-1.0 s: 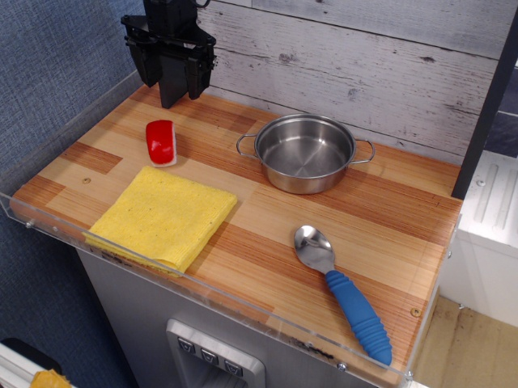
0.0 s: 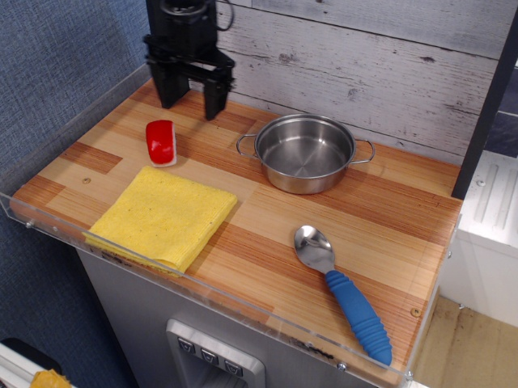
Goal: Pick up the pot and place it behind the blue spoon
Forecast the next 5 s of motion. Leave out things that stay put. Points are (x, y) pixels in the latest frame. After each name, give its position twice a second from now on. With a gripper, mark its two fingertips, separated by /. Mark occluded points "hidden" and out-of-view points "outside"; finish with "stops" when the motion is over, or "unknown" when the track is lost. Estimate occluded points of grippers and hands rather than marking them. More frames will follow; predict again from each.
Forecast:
steel pot: (305, 153) (305, 153) (305, 153) (305, 153) (305, 153) (307, 153) (311, 153) (312, 152) (308, 145) (321, 148) (345, 171)
black gripper: (168, 104)/(211, 118) (209, 94)/(250, 112) (248, 86)/(287, 105) (251, 105)/(289, 125) (253, 125)/(291, 146) (259, 135)/(288, 153) (266, 140)/(282, 151) (270, 142)/(276, 147) (266, 132)/(272, 137) (276, 134)/(282, 140) (300, 155)/(306, 161)

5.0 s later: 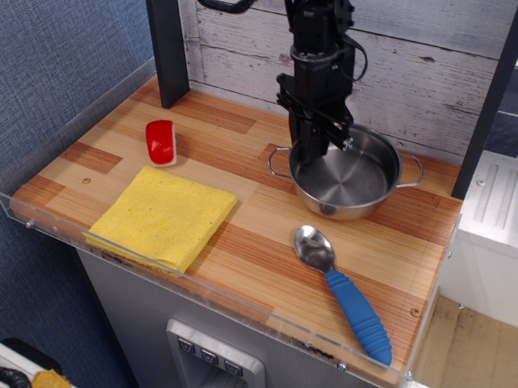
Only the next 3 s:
steel pot: (345, 171) (370, 181) (382, 187) (387, 197) (388, 205) stops
black gripper: (300, 155)/(306, 161) (326, 162)/(333, 168) (337, 167)/(344, 174) (342, 177)/(349, 183) (342, 184)/(349, 192) (339, 176)/(357, 193) (334, 158)/(368, 190)

